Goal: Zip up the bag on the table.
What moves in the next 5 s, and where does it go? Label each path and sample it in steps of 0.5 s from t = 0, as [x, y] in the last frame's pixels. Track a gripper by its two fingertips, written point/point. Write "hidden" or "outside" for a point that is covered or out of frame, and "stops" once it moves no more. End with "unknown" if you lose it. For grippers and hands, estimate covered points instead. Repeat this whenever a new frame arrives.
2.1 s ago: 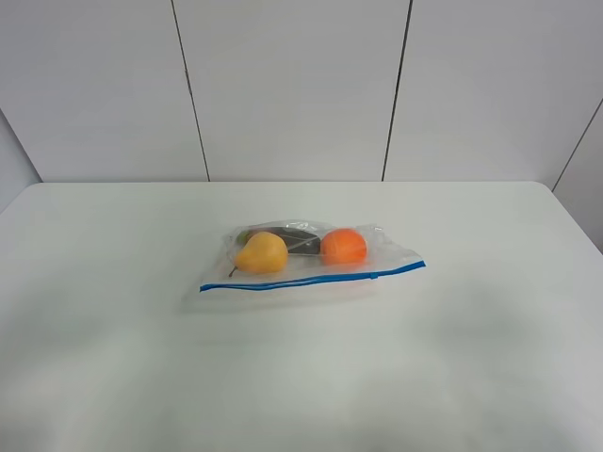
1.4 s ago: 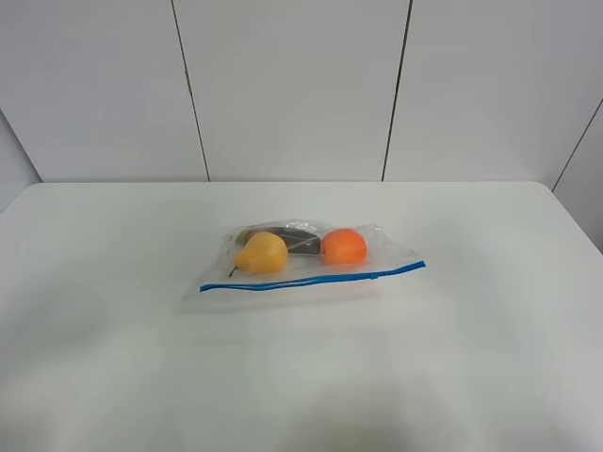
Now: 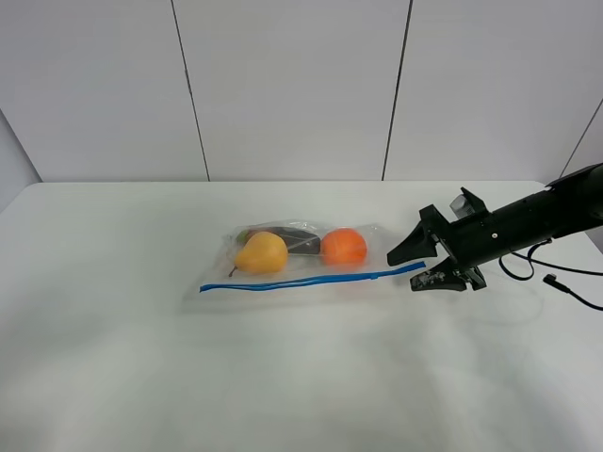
clear zip bag with fruit: [306, 256] [306, 257] [303, 256] [292, 254] [267, 251] stops
left gripper: outside outside outside outside outside outside outside [98, 156]/[52, 127] [187, 186]/[149, 140] [291, 247]/[248, 185] [333, 287]/[278, 216]
right gripper: [388, 260]/[412, 285] [394, 265]/[403, 276] [392, 261]/[397, 269] [378, 253]/[382, 260] [344, 249]/[346, 258] [342, 247]/[345, 255] stops

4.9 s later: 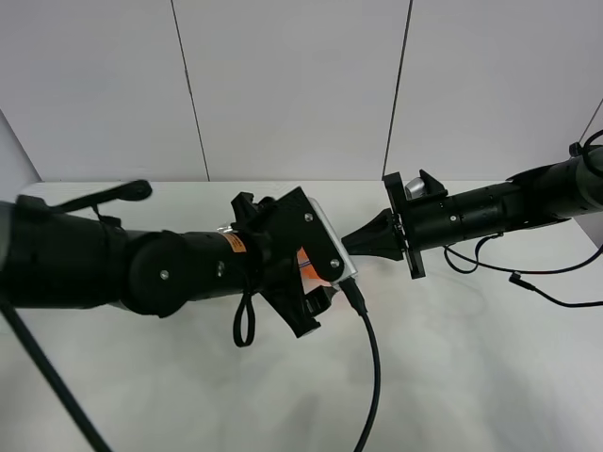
left gripper: [336, 290]/[275, 211] [323, 277]/[286, 231] [313, 270]/[292, 244] [313, 262]/[308, 255] [313, 260]/[310, 257] [313, 258]/[310, 256] [314, 257]/[311, 254] [314, 256]/[311, 253] [314, 256]/[311, 253] [315, 254]/[312, 251] [318, 251]/[316, 248]

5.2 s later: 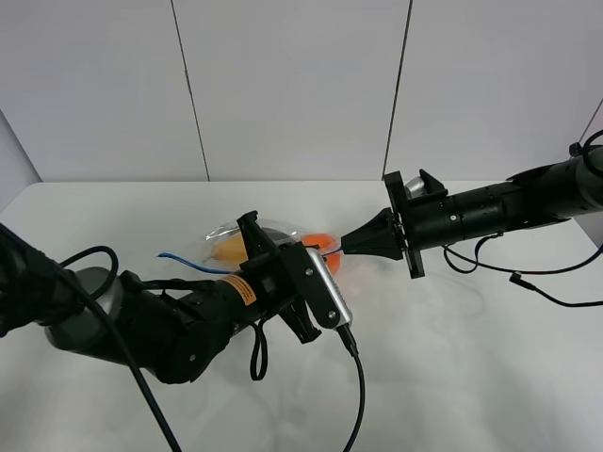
clear zip bag with fruit: [267, 249] [267, 249] [267, 249] [268, 247] [275, 242] [284, 238] [281, 238] [280, 240] stops
left gripper: [319, 250]/[318, 247] [322, 248]/[320, 245] [323, 248]/[321, 245] [302, 239]/[300, 236] [262, 225]/[260, 222] [219, 215]/[218, 212] [190, 214]/[185, 212] [178, 229]/[158, 228] [165, 243]/[131, 245] [147, 261]/[100, 264] [102, 292]/[55, 291]

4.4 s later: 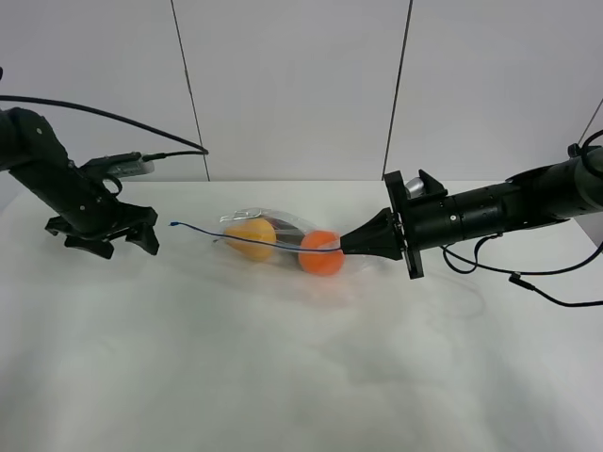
left gripper: [155, 254]/[109, 258] [111, 286]/[64, 286] [66, 317]/[18, 314] outside outside outside outside outside outside outside outside
right gripper: [340, 242]/[343, 250] [340, 242]/[343, 250] [340, 242]/[343, 250] [340, 242]/[343, 250] [340, 242]/[343, 250] [339, 240]/[345, 256] [343, 233]/[371, 274] [406, 245]/[461, 252] [457, 221]/[523, 214] [522, 288]/[595, 279] [573, 381]/[601, 381]

